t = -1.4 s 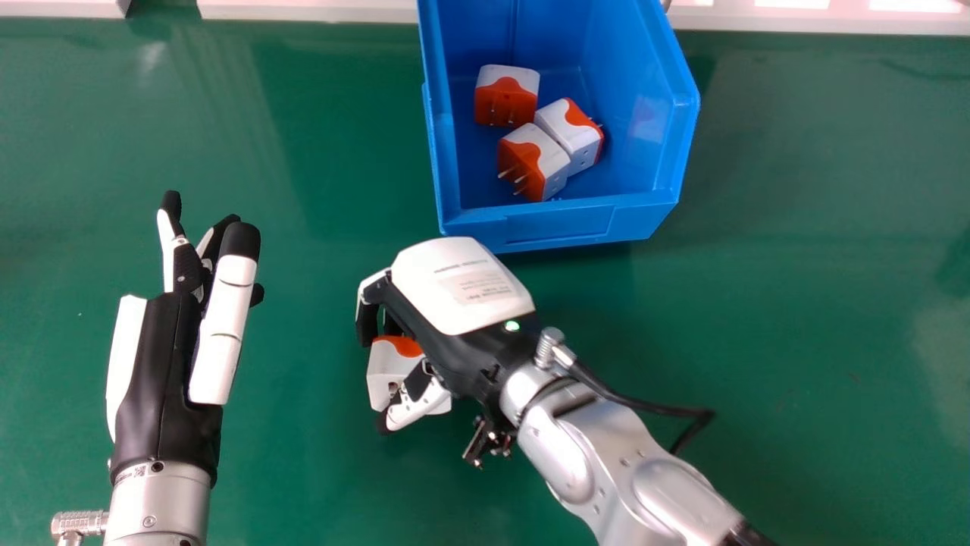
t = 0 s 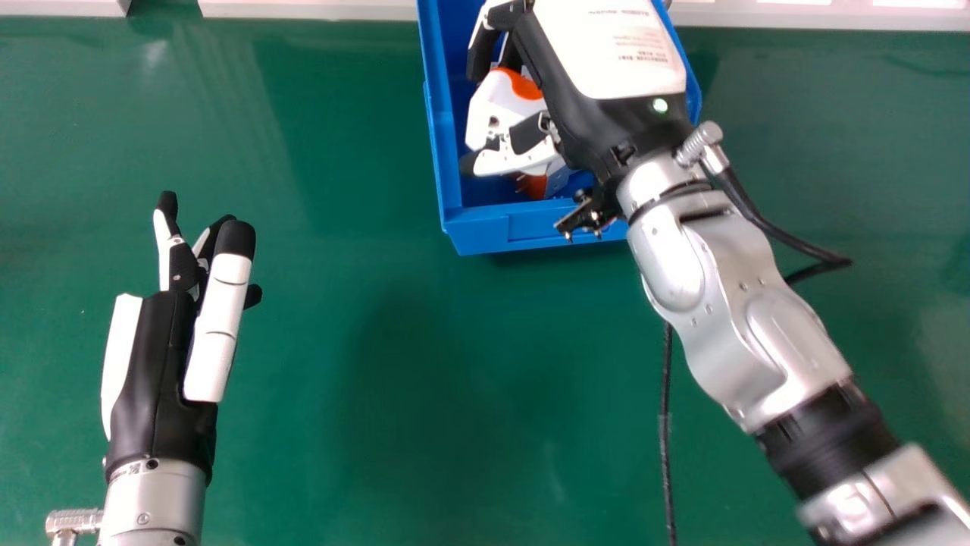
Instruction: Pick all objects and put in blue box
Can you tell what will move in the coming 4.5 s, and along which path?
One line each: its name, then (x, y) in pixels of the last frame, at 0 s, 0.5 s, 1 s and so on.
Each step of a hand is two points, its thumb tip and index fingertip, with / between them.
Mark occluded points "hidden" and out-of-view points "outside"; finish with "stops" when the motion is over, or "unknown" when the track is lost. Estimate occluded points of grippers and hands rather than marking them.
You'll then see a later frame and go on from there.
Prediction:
white and orange plug adapter: (508, 111) (512, 112) (526, 88) (521, 97) (503, 128) (495, 148) (490, 151) stops
white and orange plug adapter: (532, 162) (532, 162) (532, 160) (538, 160) (547, 160) (556, 162) (553, 167) stops
white and orange plug adapter: hidden (506, 96) (505, 91) (508, 84) (512, 74) (518, 71) (515, 77) stops
right robot hand: (465, 165)/(474, 73) (479, 162)/(483, 85) (496, 138)/(503, 57) (494, 118)/(513, 33) (478, 99)/(517, 12) (473, 114)/(534, 3) (499, 232)/(587, 56) (562, 342)/(640, 215) (657, 295)/(696, 214) (734, 258)/(741, 212)

